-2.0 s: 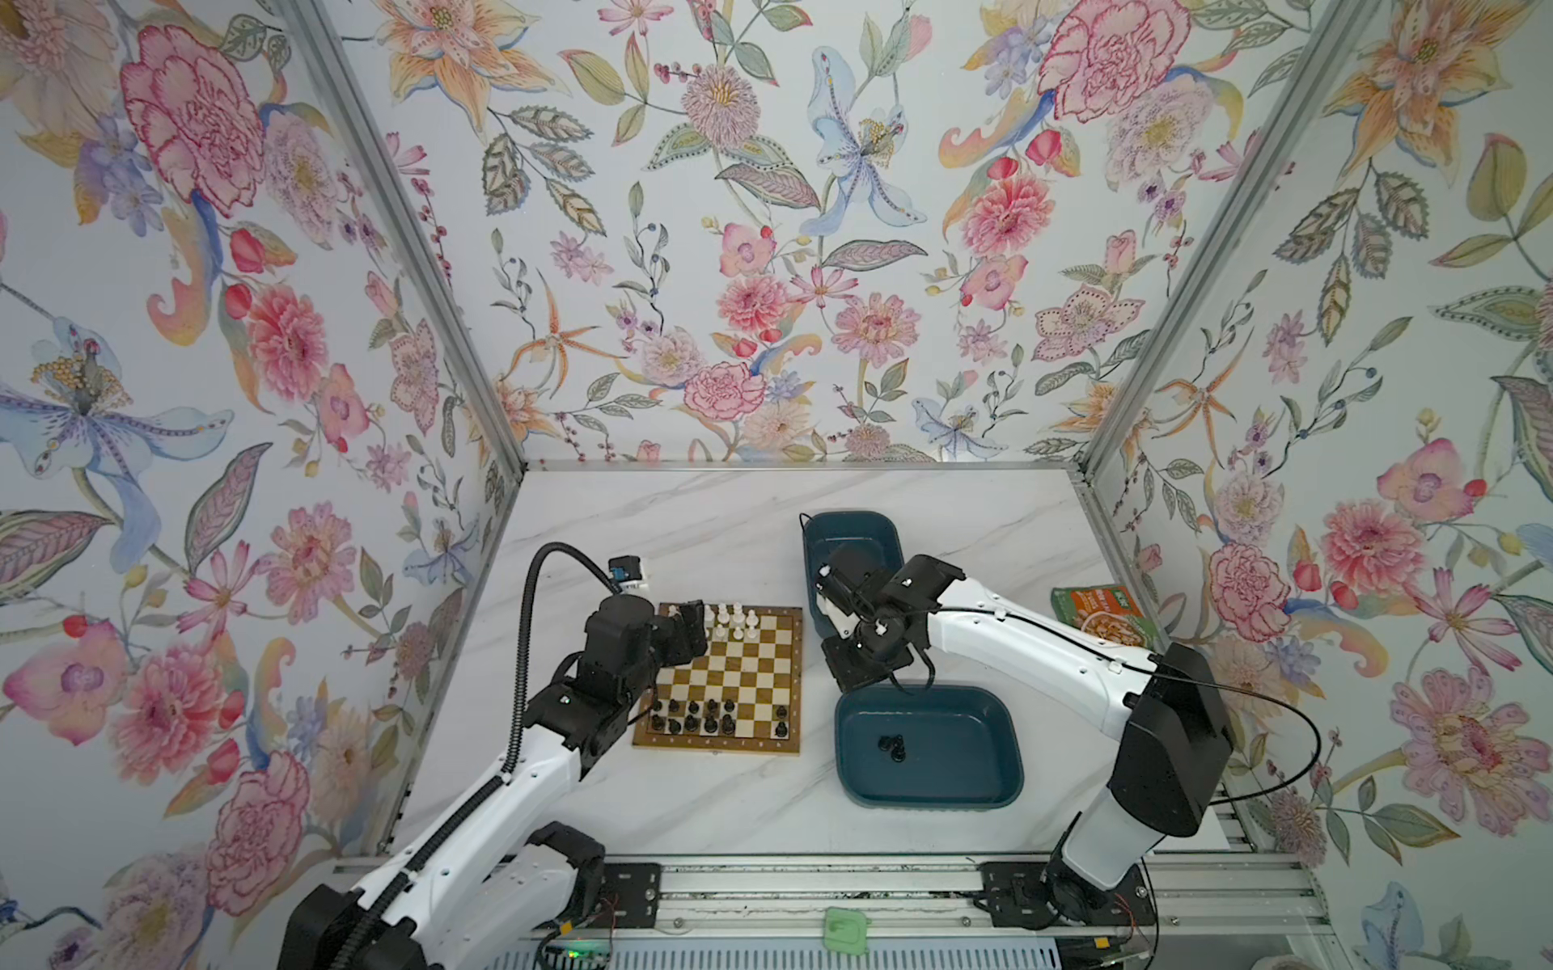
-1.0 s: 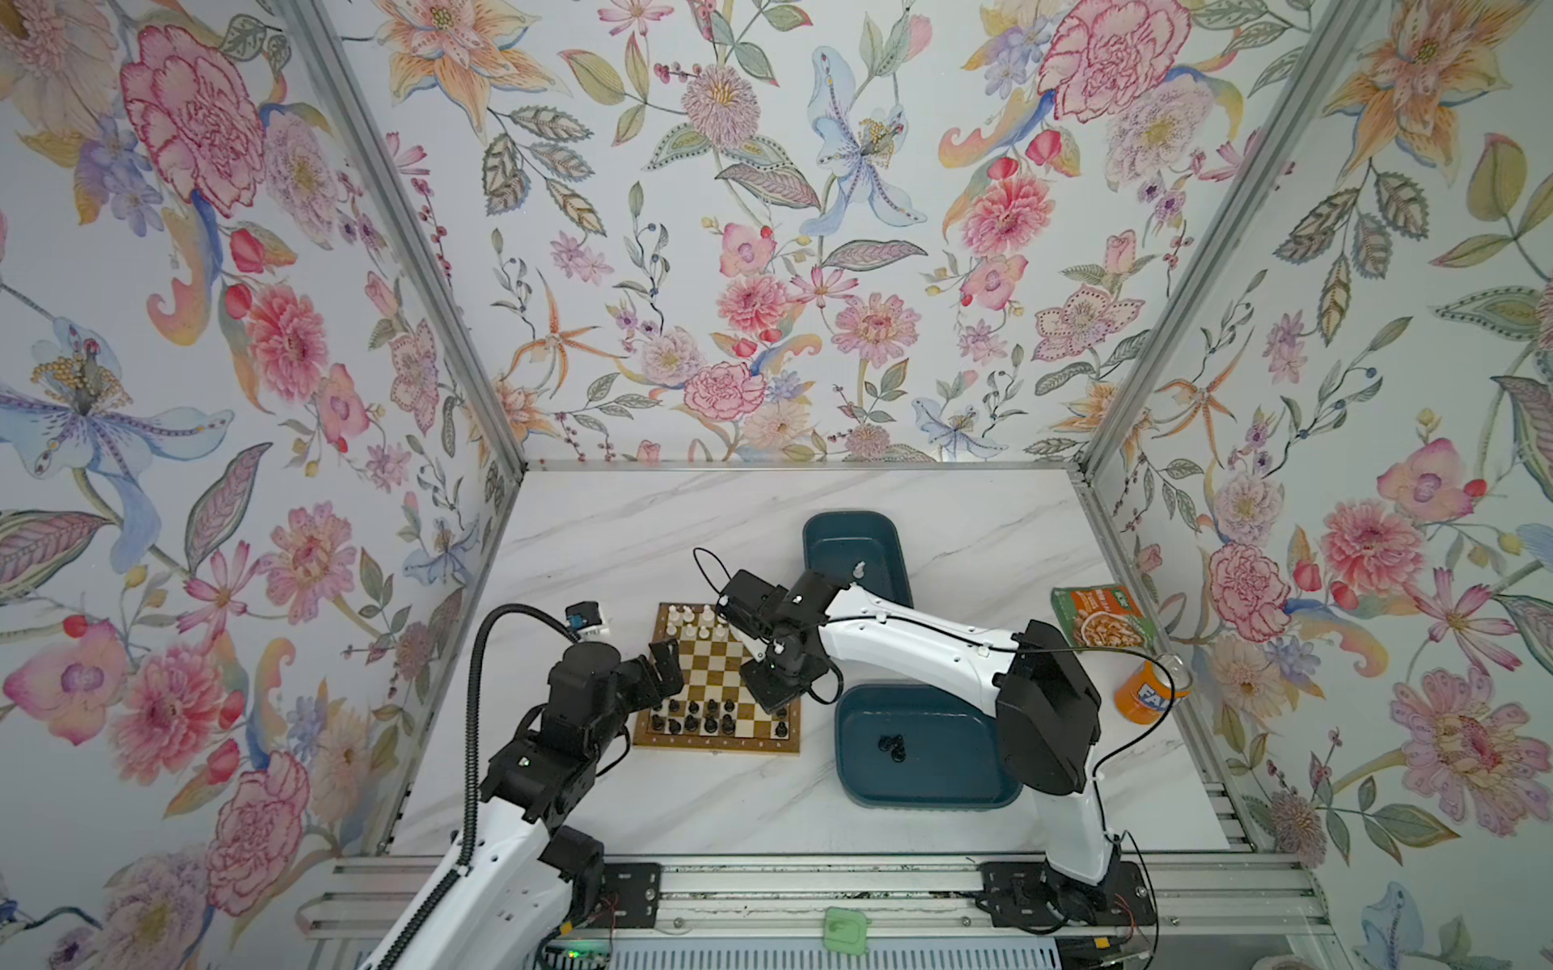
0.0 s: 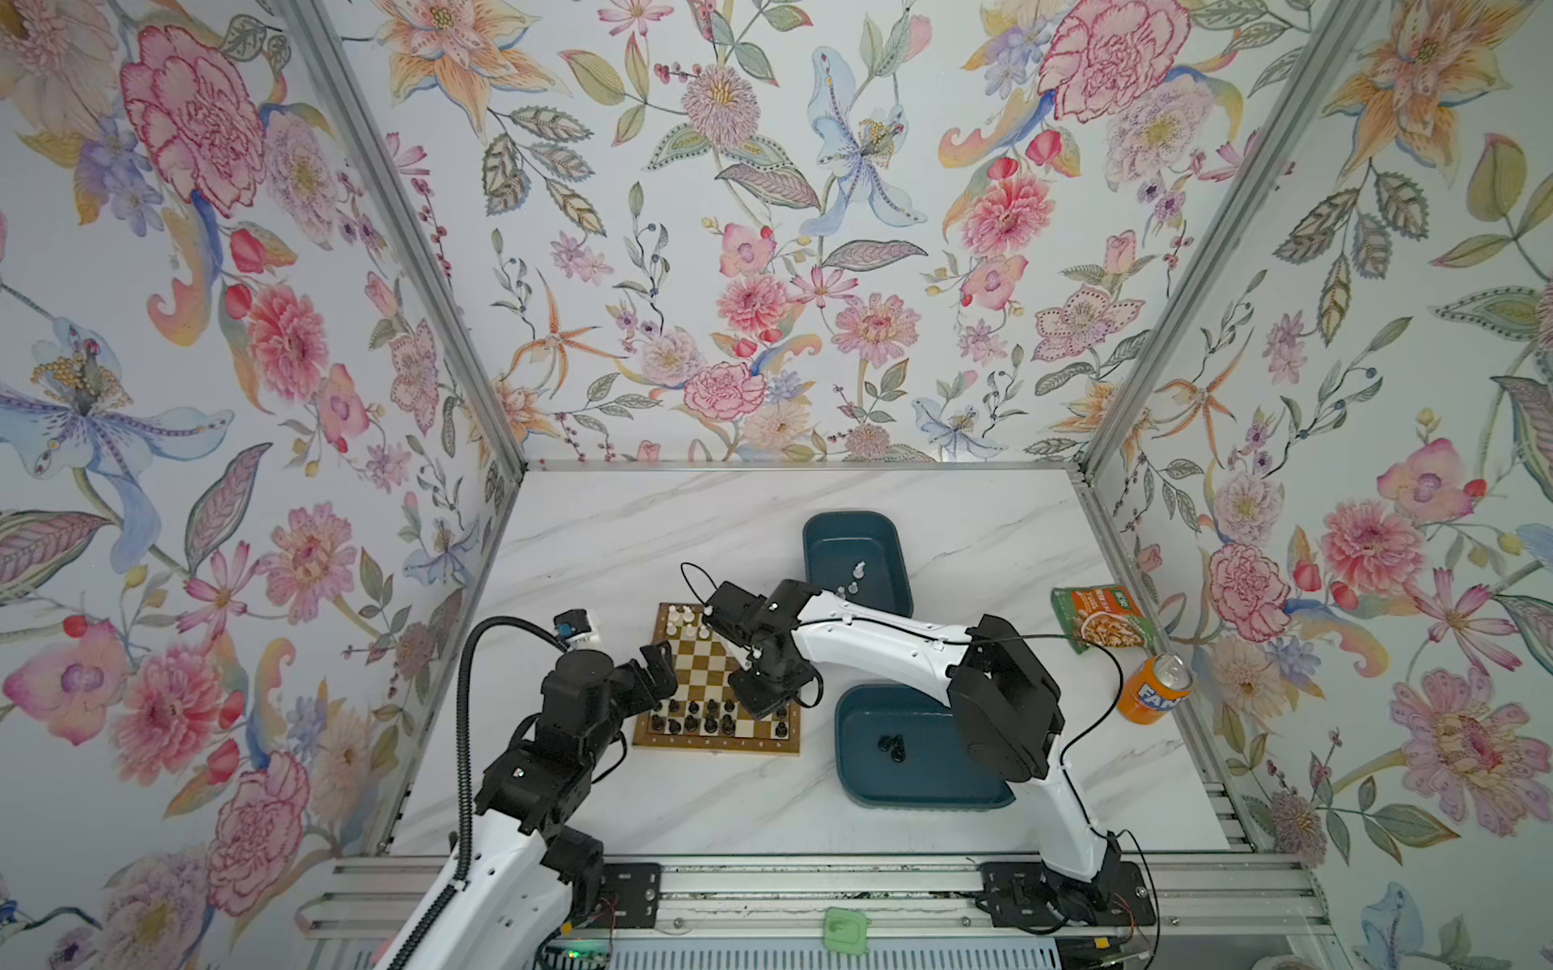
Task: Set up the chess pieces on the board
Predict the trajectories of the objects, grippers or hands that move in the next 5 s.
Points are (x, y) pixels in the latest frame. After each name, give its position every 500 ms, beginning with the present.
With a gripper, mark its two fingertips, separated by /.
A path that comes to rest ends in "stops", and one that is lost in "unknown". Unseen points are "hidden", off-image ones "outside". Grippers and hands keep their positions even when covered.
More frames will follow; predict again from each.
robot's left gripper: (609, 666)/(667, 644) (608, 666)/(665, 644) (606, 666)/(664, 644) (617, 641)/(677, 625) (717, 624)/(774, 627) (737, 618)/(795, 624) (743, 608)/(802, 614) (745, 608)/(803, 614) (744, 607)/(802, 614) (738, 604)/(796, 609) (680, 602)/(738, 598)
robot's right gripper: (761, 709)/(764, 707) (759, 712)/(766, 707) (751, 711)/(768, 701) (764, 659)/(781, 649) (900, 709)/(919, 704) (900, 729)/(916, 727) (895, 733)/(908, 731) (895, 735)/(906, 733) (894, 737)/(903, 736) (897, 736)/(901, 735) (886, 691)/(889, 690)

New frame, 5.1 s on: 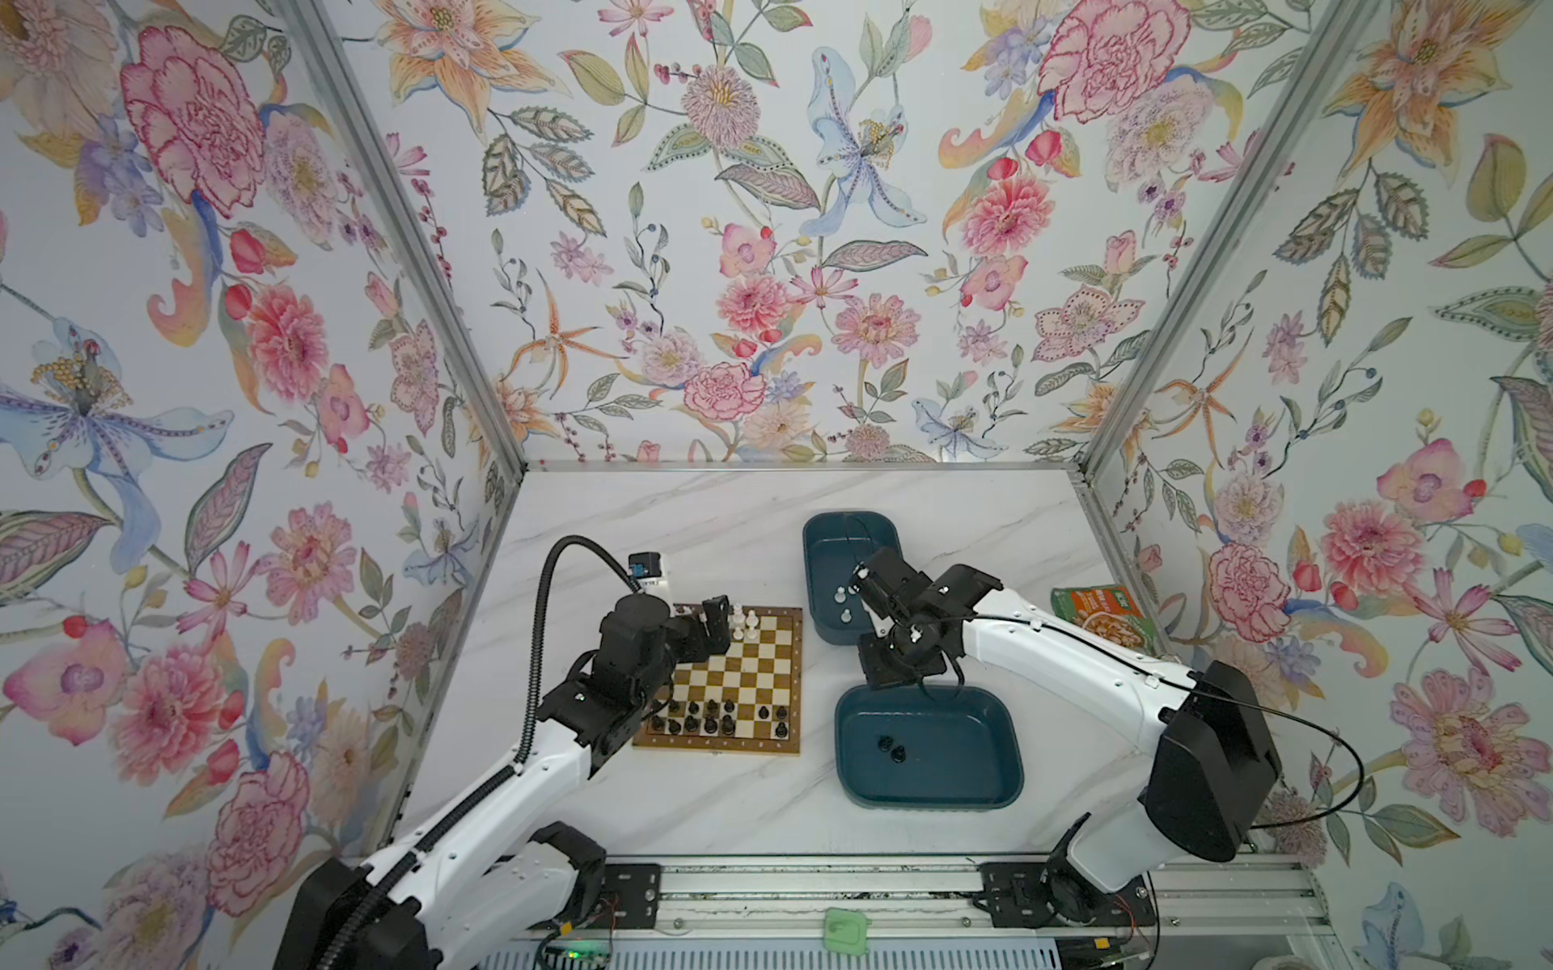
robot's left gripper: (667, 605)/(726, 600) (623, 637)/(683, 624) (586, 665)/(645, 641) stops
robot's right gripper: (877, 677)/(881, 676) (801, 672)/(805, 671) (750, 698)/(753, 696) (744, 703)/(747, 702) stops

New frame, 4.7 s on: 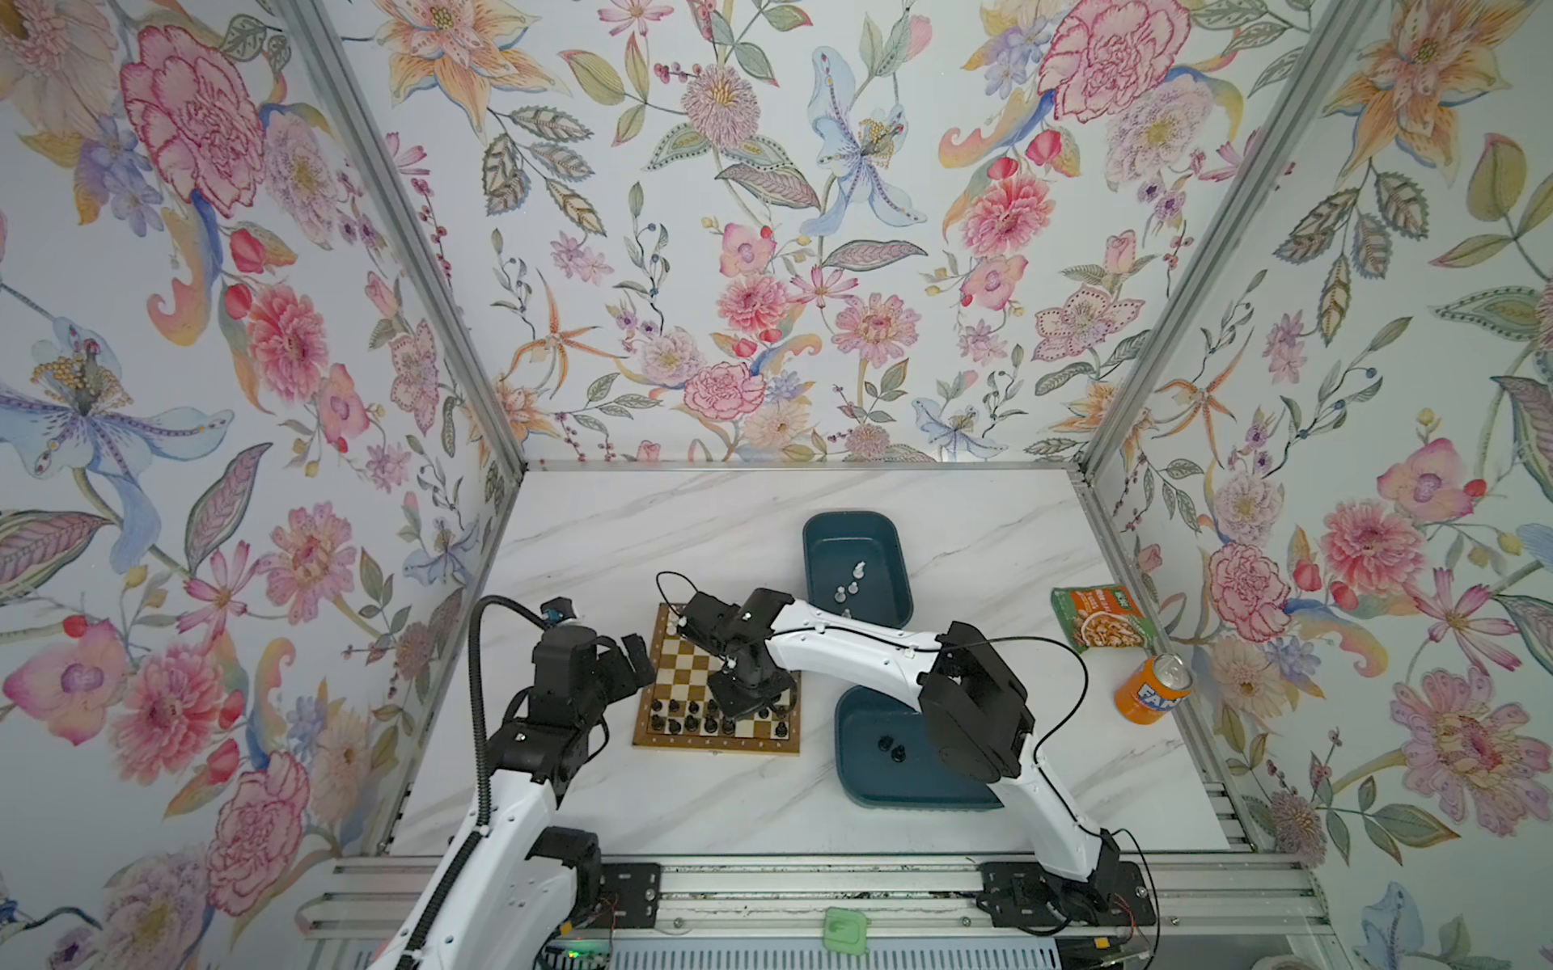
robot's left gripper: (583, 665)/(642, 642) (583, 664)/(642, 641) (579, 660)/(639, 636) (587, 648)/(645, 624) (581, 625)/(641, 603) stops
robot's right gripper: (739, 711)/(752, 705) (732, 703)/(746, 696) (748, 683)/(763, 677) (786, 662)/(797, 658) (746, 672)/(752, 670) (733, 681)/(739, 678) (726, 692)/(732, 689) (726, 692)/(732, 689) (726, 698)/(732, 695) (728, 700)/(734, 697) (727, 683)/(738, 677)

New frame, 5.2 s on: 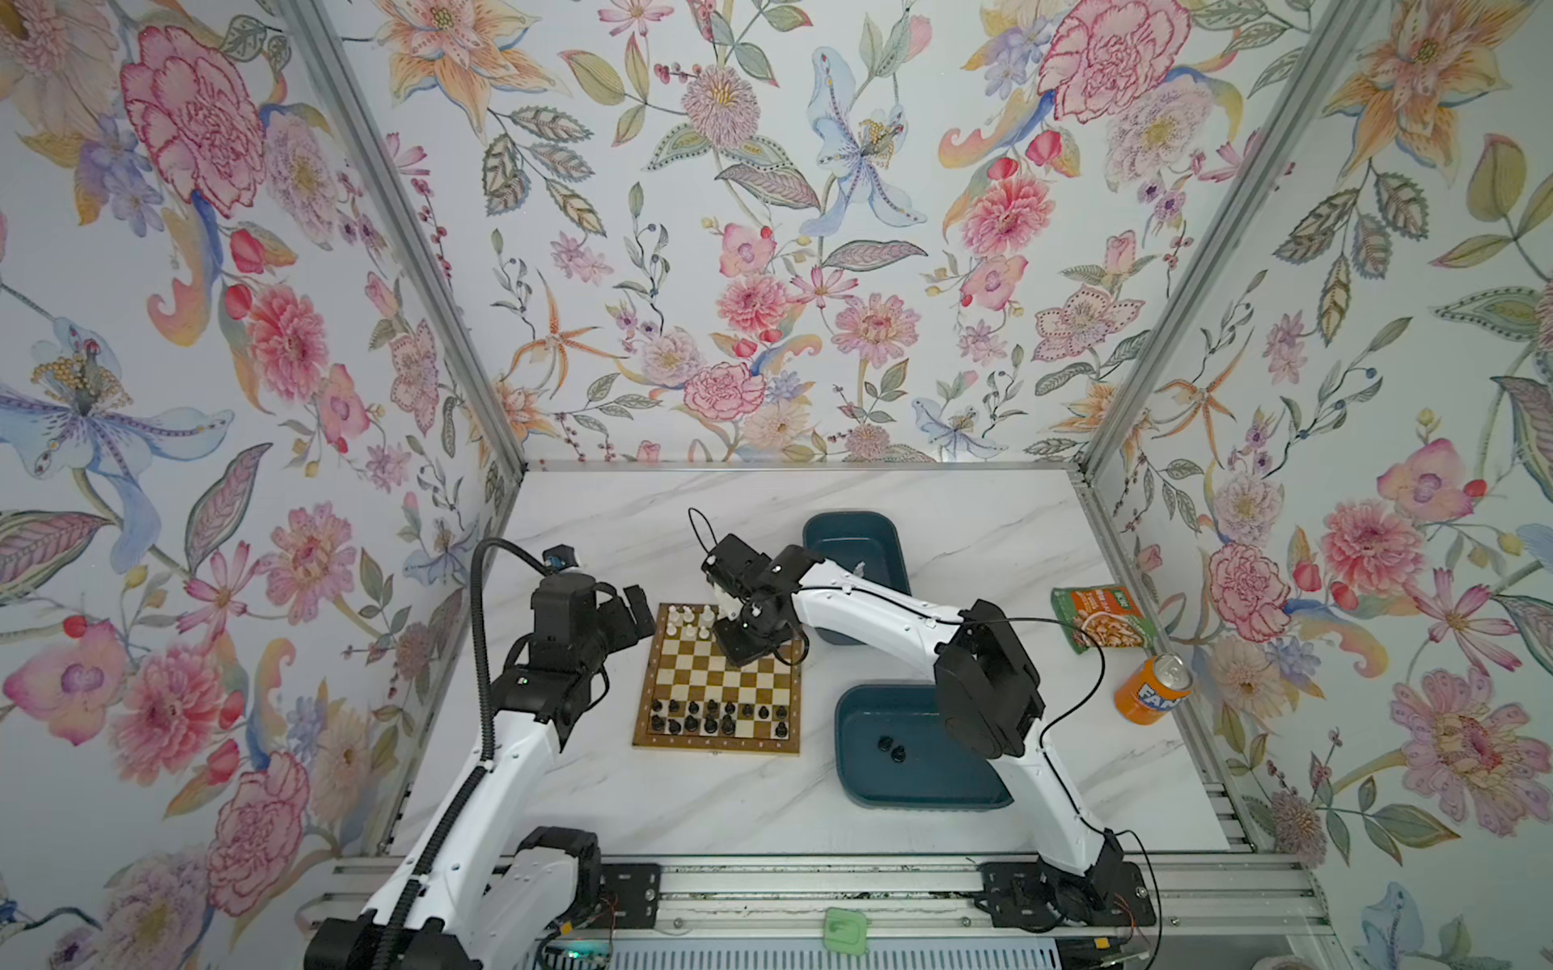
robot's left gripper: (581, 615)/(642, 593) (614, 597)/(674, 581) (722, 572)/(788, 576) (778, 619)/(843, 632) (743, 605)/(809, 612) (710, 611)/(775, 614) (698, 613)/(763, 613) (690, 614)/(756, 613) (675, 620)/(741, 618) (642, 644)/(707, 633) (602, 657)/(665, 635)
robot's right gripper: (729, 658)/(741, 653) (776, 615)/(797, 607) (885, 672)/(912, 663) (920, 738)/(938, 733) (898, 742)/(920, 737) (896, 749)/(911, 746) (894, 750)/(905, 747) (897, 754)/(903, 753) (899, 728)/(905, 726) (844, 695)/(849, 693) (783, 716)/(787, 713)

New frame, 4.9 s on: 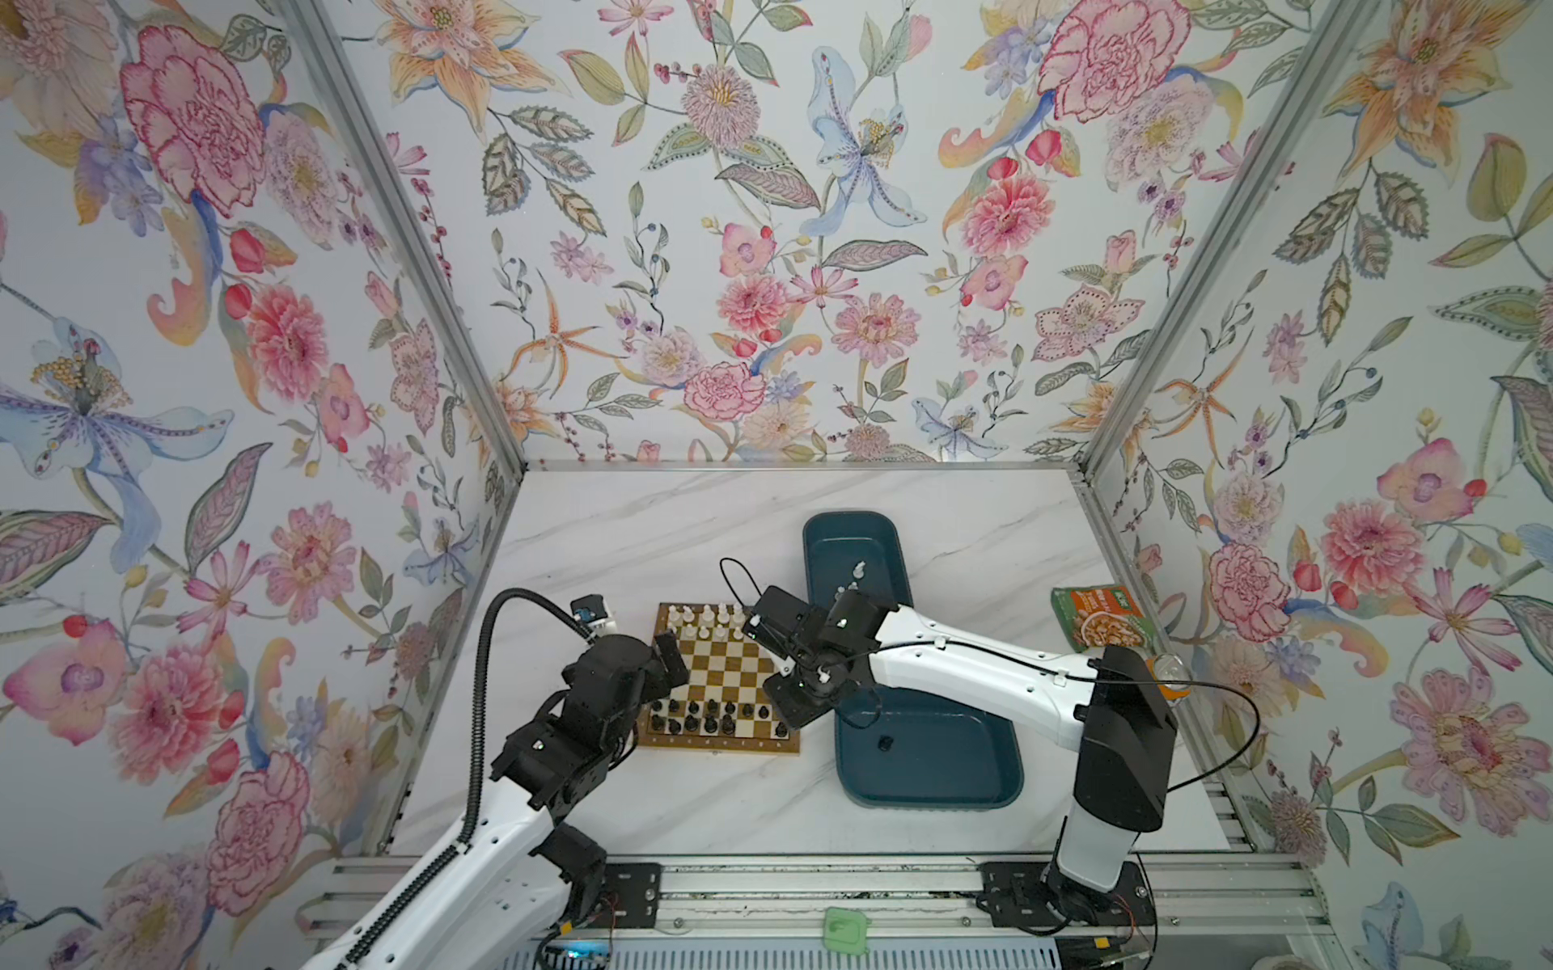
robot's left gripper: (608, 655)/(672, 634) (591, 667)/(653, 641) (585, 671)/(646, 643) (583, 675)/(644, 647) (581, 676)/(642, 648) (579, 676)/(640, 647) (583, 676)/(643, 648) (624, 643)/(685, 626) (677, 643)/(738, 637) stops
robot's right gripper: (791, 711)/(796, 708) (766, 724)/(771, 721) (761, 730)/(765, 727) (763, 725)/(768, 722) (758, 727)/(768, 721) (752, 727)/(768, 717) (746, 706)/(765, 694) (859, 720)/(880, 711) (877, 729)/(896, 722) (882, 746)/(898, 740) (881, 748)/(892, 744)

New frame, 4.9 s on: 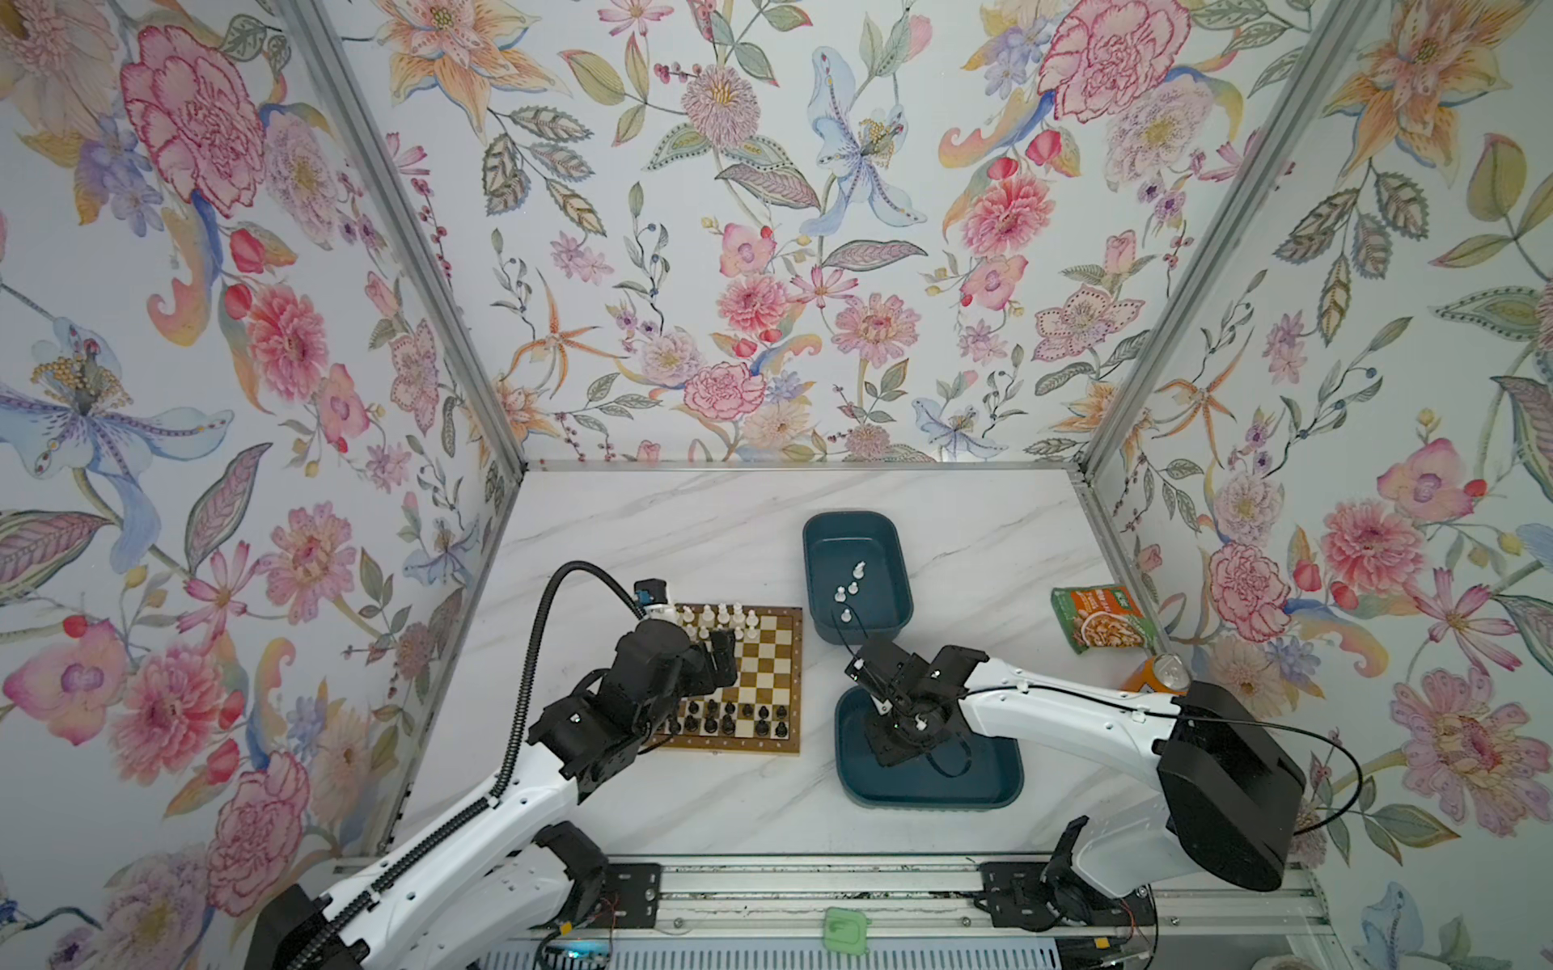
robot's left gripper: (673, 643)/(734, 635) (668, 642)/(730, 633) (641, 650)/(705, 637) (601, 688)/(659, 662) stops
robot's right gripper: (881, 748)/(894, 743) (884, 747)/(888, 745) (862, 710)/(865, 709) (780, 710)/(783, 707) (749, 720)/(752, 718) (745, 728)/(747, 726) (746, 733)/(749, 731) (746, 731)/(749, 728) (745, 728)/(748, 726) stops

